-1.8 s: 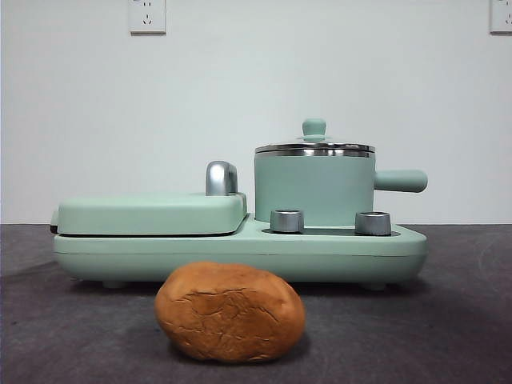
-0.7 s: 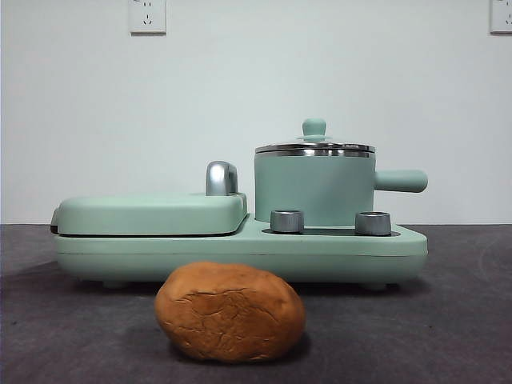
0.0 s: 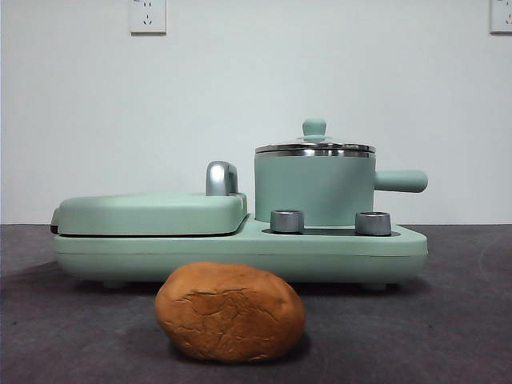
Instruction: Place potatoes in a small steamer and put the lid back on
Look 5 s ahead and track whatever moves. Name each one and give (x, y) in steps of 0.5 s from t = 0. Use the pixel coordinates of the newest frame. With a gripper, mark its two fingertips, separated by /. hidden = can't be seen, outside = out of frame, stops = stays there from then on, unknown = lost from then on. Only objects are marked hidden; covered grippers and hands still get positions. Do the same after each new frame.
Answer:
glass lid with green knob: (314, 142) (314, 142) (314, 142) (314, 142) (314, 142) (314, 142) (315, 142) (309, 118) (285, 30) (224, 0) (188, 0)
left gripper: outside (159, 5)/(180, 0) (229, 44)/(250, 35) (289, 92)/(310, 83) (312, 124)/(328, 118) (322, 133)/(330, 129) (323, 133)/(330, 129) (317, 105)/(324, 102) (291, 13)/(301, 6) outside outside
right gripper: outside outside outside outside outside outside outside outside outside (444, 10)/(468, 18) (341, 101)/(373, 95)

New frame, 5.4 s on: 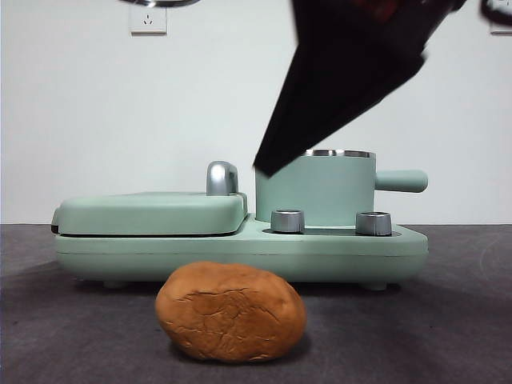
brown potato: (230, 312) (230, 312) (234, 303) (318, 52) (341, 7) (323, 94) (315, 151) hidden hidden hidden hidden
glass lid with green knob: (159, 0) (124, 0) (121, 0) (119, 0) (119, 0) (119, 0) (119, 0) (119, 0) (119, 0) hidden (165, 2)
right gripper: (261, 171)/(299, 155) (243, 287)/(274, 261) (252, 328)/(274, 302) (320, 53)/(361, 53) outside (317, 93)/(347, 89) (310, 150)/(336, 148) (310, 166)/(335, 164) (303, 165)/(332, 165) (332, 47)/(360, 53) outside

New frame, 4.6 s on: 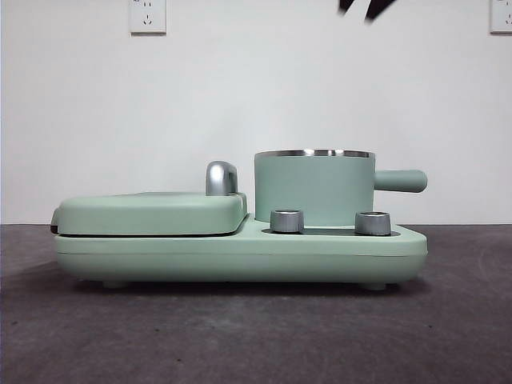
glass lid with green knob: hidden (166, 2) (222, 34) (284, 60) (310, 111) (313, 134) (313, 137) (311, 140) stops
left gripper: outside outside (227, 15)/(238, 7) (288, 43)/(299, 36) (316, 98)/(325, 93) (320, 122)/(328, 118) (320, 124)/(328, 120) (319, 130)/(327, 126) (321, 132)/(329, 128) (317, 132)/(334, 127) (303, 108)/(331, 97)

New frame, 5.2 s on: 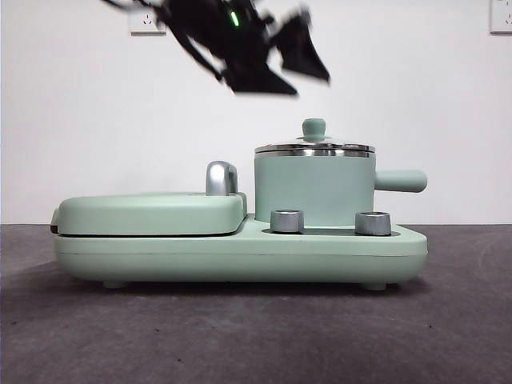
left gripper: (297, 93)/(329, 79) (239, 52)/(274, 29) (155, 49)/(193, 20) (72, 53)/(111, 23) (79, 41)/(86, 33) (78, 43)/(84, 35) outside outside outside outside outside

